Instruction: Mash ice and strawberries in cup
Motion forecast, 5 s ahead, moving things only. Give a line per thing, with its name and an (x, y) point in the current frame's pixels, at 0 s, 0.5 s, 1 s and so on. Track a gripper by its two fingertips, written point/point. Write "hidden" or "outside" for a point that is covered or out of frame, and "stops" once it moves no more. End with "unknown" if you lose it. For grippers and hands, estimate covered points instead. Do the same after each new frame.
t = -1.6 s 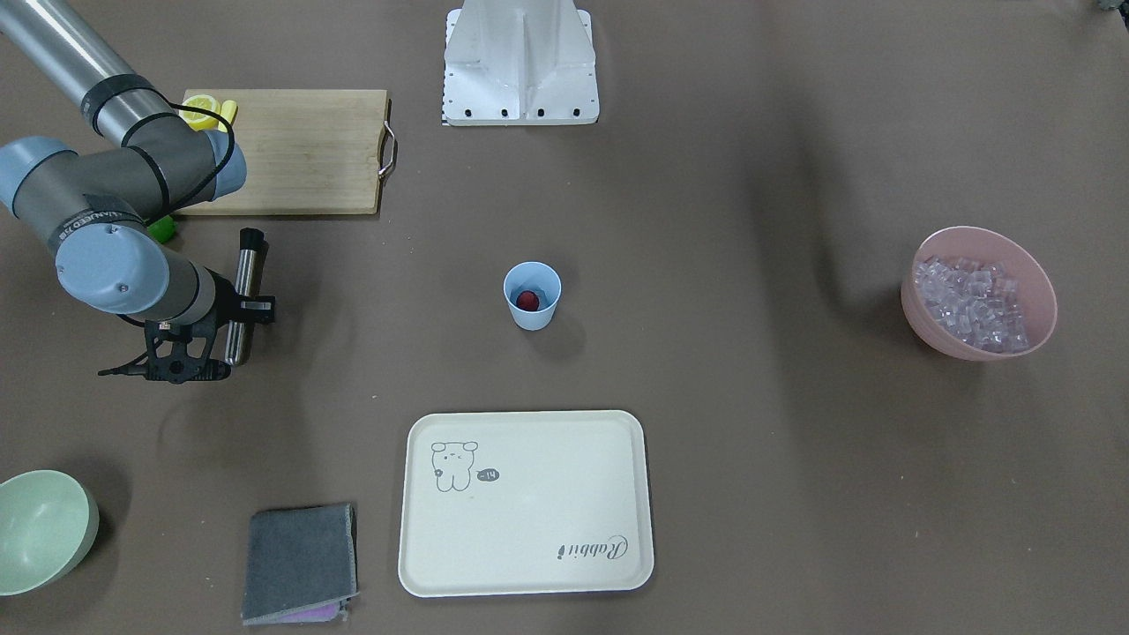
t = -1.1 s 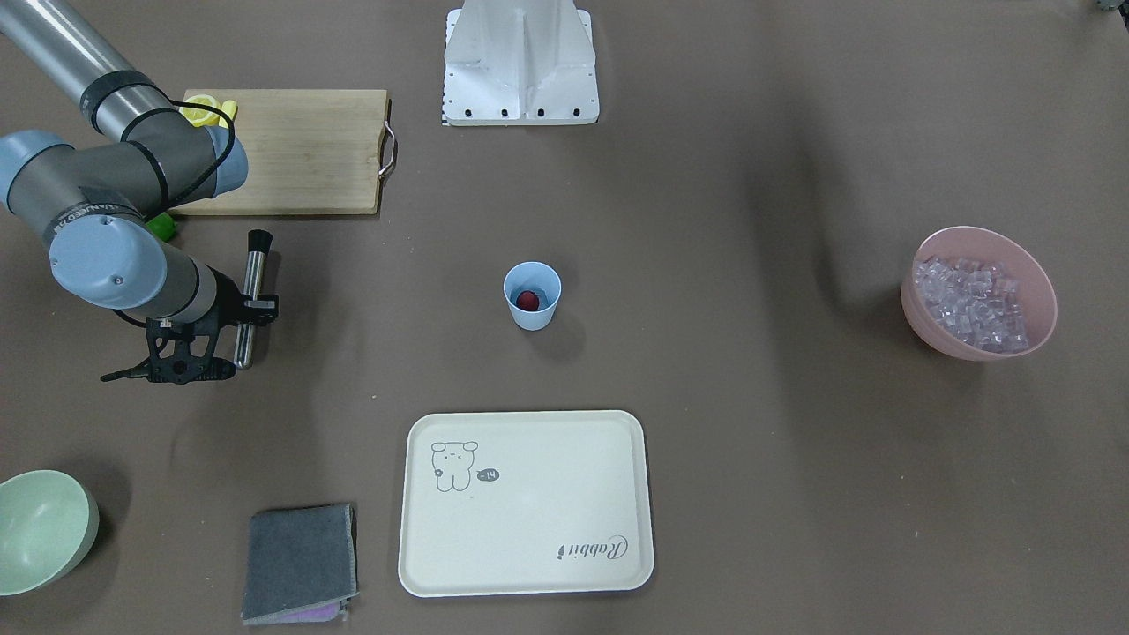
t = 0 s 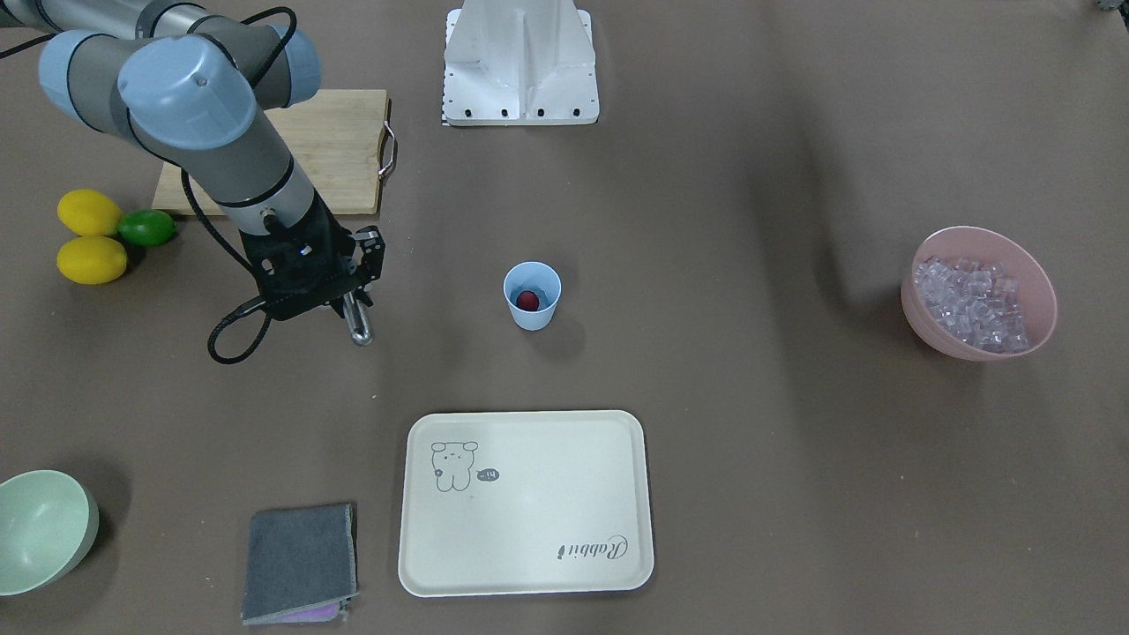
steel muddler with black tip: (351, 303) (429, 271) (503, 240) (540, 224) (554, 223) (544, 238) (534, 254) stops
robot's right gripper: (372, 301)/(352, 310) (437, 274)/(420, 289) (524, 235)/(509, 254) (583, 208)/(571, 228) (556, 243)/(546, 263) stops

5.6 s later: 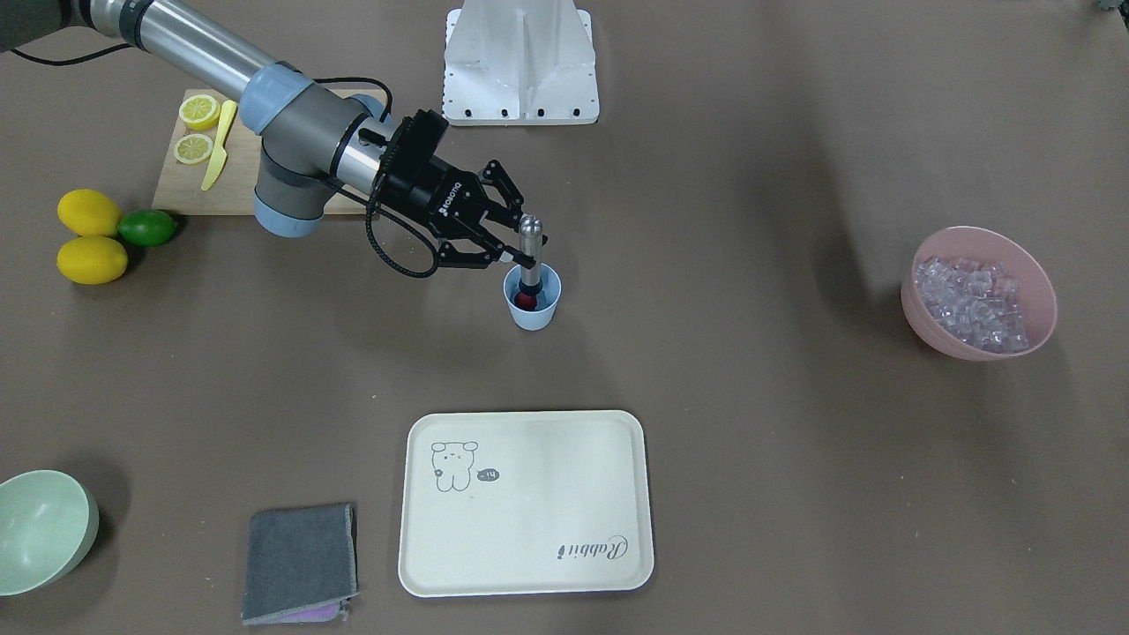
steel muddler with black tip: (531, 258) (531, 258) (531, 258) (531, 258) (531, 258) (567, 279) (621, 313) (662, 341) (689, 366) (706, 381) (717, 389)
robot's right gripper: (548, 245)/(538, 264) (548, 245)/(538, 264) (548, 245)/(538, 264) (548, 245)/(538, 264) (548, 245)/(538, 264) (550, 223)/(520, 279) stops

